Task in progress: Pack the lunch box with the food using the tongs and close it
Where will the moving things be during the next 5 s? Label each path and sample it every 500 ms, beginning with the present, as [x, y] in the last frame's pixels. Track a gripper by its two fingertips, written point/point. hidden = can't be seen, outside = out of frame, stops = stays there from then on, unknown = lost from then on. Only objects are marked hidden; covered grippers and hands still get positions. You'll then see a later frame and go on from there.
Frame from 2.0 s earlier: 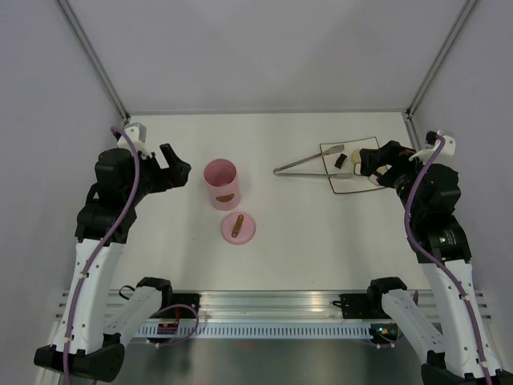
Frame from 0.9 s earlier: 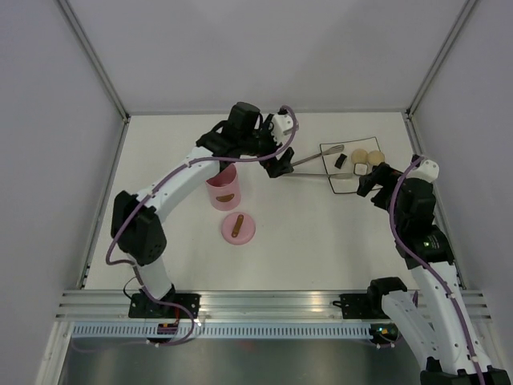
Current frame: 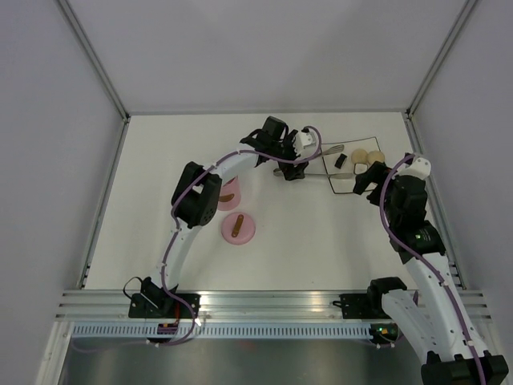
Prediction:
black-wrapped sushi piece: [341, 161] [341, 161] [341, 161] [341, 161] [340, 161] [340, 160] [339, 160] [336, 162] [337, 165] [341, 168] [346, 172]
robot's left gripper: [298, 157]/[304, 177] [297, 156]/[303, 176] [291, 162]/[296, 182] [292, 165]/[295, 179] [291, 168]/[293, 175] [291, 168]/[292, 175] [290, 164]/[291, 171] [292, 159]/[294, 166] [292, 155]/[294, 162] [296, 161]/[298, 168] [299, 175]/[300, 182]
robot's right gripper: [358, 176]/[384, 185] [356, 174]/[382, 183] [354, 175]/[379, 184] [352, 176]/[378, 185] [352, 177]/[378, 186] [357, 178]/[383, 188] [362, 184]/[388, 197] [371, 187]/[396, 203] stops

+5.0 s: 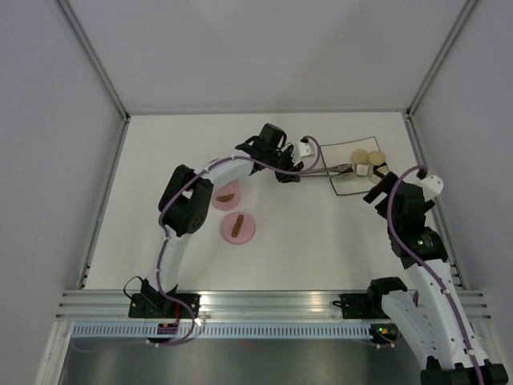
metal tongs: [319, 172] [321, 177] [325, 184] [326, 185] [327, 185] [328, 185] [327, 185] [323, 186] [317, 186] [311, 183] [302, 174]
black-wrapped sushi piece: [346, 172] [349, 173] [348, 180] [348, 181] [348, 181] [348, 181] [348, 183] [345, 184] [339, 184] [333, 180] [324, 164]
round beige bun: [376, 158] [376, 158] [376, 158] [376, 158] [376, 158] [376, 158] [389, 153] [392, 151] [390, 154] stops
robot's left gripper: [299, 175]/[300, 181] [299, 182]/[301, 188] [299, 188]/[301, 198] [308, 178]/[312, 195] [311, 178]/[316, 198] [315, 184]/[319, 199] [316, 187]/[318, 195] [312, 188]/[313, 194] [306, 185]/[308, 191] [302, 191]/[304, 196] [294, 177]/[298, 182]
robot's right gripper: [373, 189]/[397, 206] [373, 189]/[398, 206] [373, 190]/[397, 207] [372, 190]/[397, 207] [372, 191]/[397, 207] [372, 191]/[397, 207] [372, 191]/[397, 208] [373, 192]/[398, 208] [378, 192]/[403, 210] [380, 196]/[404, 215] [379, 191]/[404, 209]

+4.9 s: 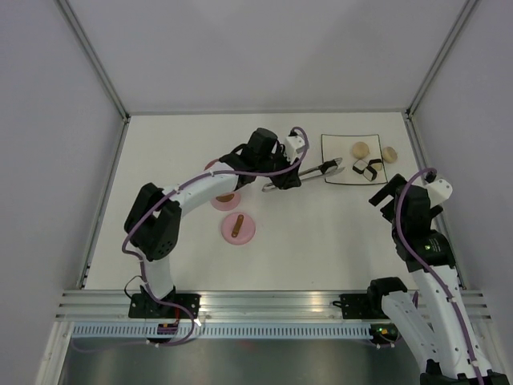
metal tongs: [306, 175] [264, 163] [210, 186] [206, 192] [206, 193] [209, 191] [218, 184] [264, 174] [302, 178] [340, 181] [354, 173]
black-wrapped sushi piece: [329, 167] [281, 142] [220, 160] [216, 168] [215, 171] hidden hidden hidden hidden hidden hidden
robot's left gripper: [297, 179]/[300, 184] [263, 165]/[270, 168] [204, 191]/[212, 192] [199, 203]/[207, 204] [204, 197]/[212, 197] [203, 196]/[215, 196] [206, 188]/[217, 189] [259, 180]/[267, 183] [305, 178]/[312, 181] [335, 186]/[342, 192] [341, 184]/[351, 191]
robot's right gripper: [380, 192]/[404, 210] [373, 189]/[399, 204] [358, 195]/[383, 207] [356, 198]/[381, 210] [357, 203]/[381, 216] [357, 203]/[381, 216] [359, 203]/[383, 216] [372, 175]/[396, 192] [403, 156]/[423, 177] [394, 161]/[414, 181] [394, 162]/[414, 182]

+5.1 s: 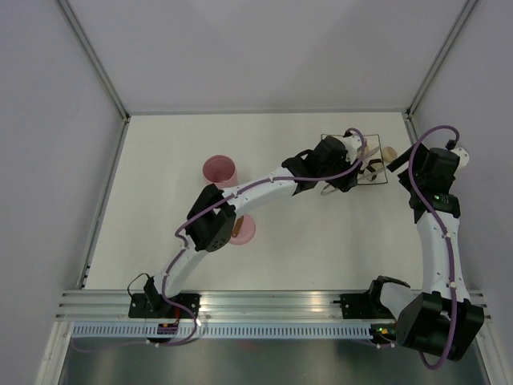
metal tongs: [355, 171] [359, 166] [351, 176] [350, 178] [350, 180] [346, 187] [350, 164] [296, 171] [234, 184] [207, 192] [207, 191]
black-wrapped sushi piece: [370, 173] [370, 173] [370, 173] [370, 173] [370, 172] [366, 172] [372, 147] [314, 150] [246, 158] [216, 167] [216, 167]
robot's left gripper: [346, 175]/[357, 184] [351, 171]/[362, 179] [339, 186]/[349, 193] [343, 184]/[353, 192] [340, 186]/[350, 192] [337, 192]/[343, 197] [339, 167]/[346, 172] [250, 166]/[258, 167] [197, 185]/[206, 184] [201, 199]/[210, 198] [199, 199]/[211, 198]
robot's right gripper: [394, 162]/[414, 182] [400, 153]/[421, 173] [402, 153]/[423, 174] [401, 155]/[422, 176] [400, 157]/[421, 178] [400, 158]/[421, 178] [400, 158]/[421, 179] [394, 161]/[415, 180] [386, 169]/[407, 189] [385, 174]/[405, 193] [384, 176]/[405, 195]

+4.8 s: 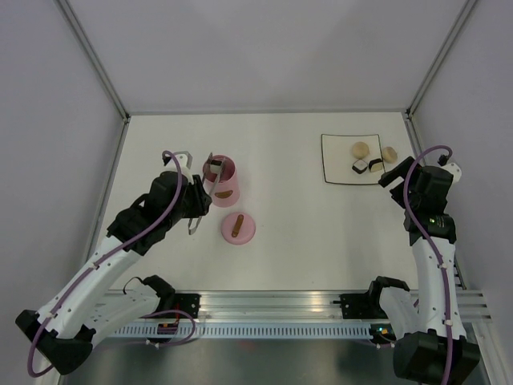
metal tongs: [207, 192] [208, 188] [261, 169] [320, 173] [346, 176] [352, 175] [351, 175] [351, 176] [350, 177] [325, 173] [254, 170]
yellow-topped sushi piece: [375, 165] [375, 165] [375, 165] [375, 165] [375, 165] [375, 165] [375, 165] [375, 165] [372, 165] [349, 156] [274, 139]
robot's left gripper: [200, 199]/[210, 198] [200, 194]/[212, 194] [246, 174]/[258, 177] [317, 178]/[327, 183] [340, 180]/[348, 187] [346, 180]/[355, 187] [343, 176]/[352, 183] [344, 181]/[352, 187] [347, 181]/[351, 185] [318, 178]/[323, 181] [244, 177]/[249, 179]
robot's right gripper: [384, 175]/[405, 194] [384, 176]/[405, 195] [387, 175]/[409, 194] [395, 168]/[417, 187] [396, 169]/[419, 188] [398, 167]/[422, 187] [398, 168]/[422, 187] [398, 169]/[422, 188] [399, 169]/[423, 189] [399, 169]/[423, 189] [395, 175]/[419, 195]

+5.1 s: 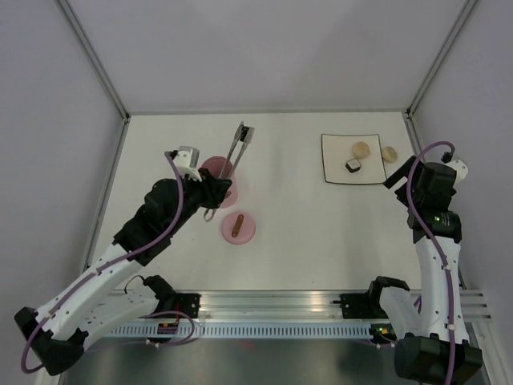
metal tongs: [229, 169] [204, 200] [204, 201] [229, 189] [254, 176] [289, 176] [321, 192] [334, 199] [336, 200] [339, 200] [342, 199]
yellow-topped sushi piece: [246, 134] [214, 168] [213, 170] hidden hidden hidden hidden hidden hidden hidden hidden
robot's left gripper: [224, 179]/[230, 180] [200, 207]/[206, 207] [199, 208]/[207, 207] [198, 207]/[208, 206] [226, 182]/[232, 183] [299, 181]/[305, 182] [327, 198]/[332, 198] [333, 203]/[340, 203] [329, 208]/[342, 207] [333, 206]/[351, 206] [318, 206]/[344, 207]
robot's right gripper: [391, 177]/[415, 197] [385, 179]/[407, 197] [384, 180]/[406, 198] [384, 180]/[406, 199] [383, 183]/[405, 201] [384, 185]/[406, 205] [388, 181]/[410, 201] [382, 182]/[405, 202] [379, 183]/[401, 201] [378, 184]/[401, 202] [374, 183]/[398, 199]

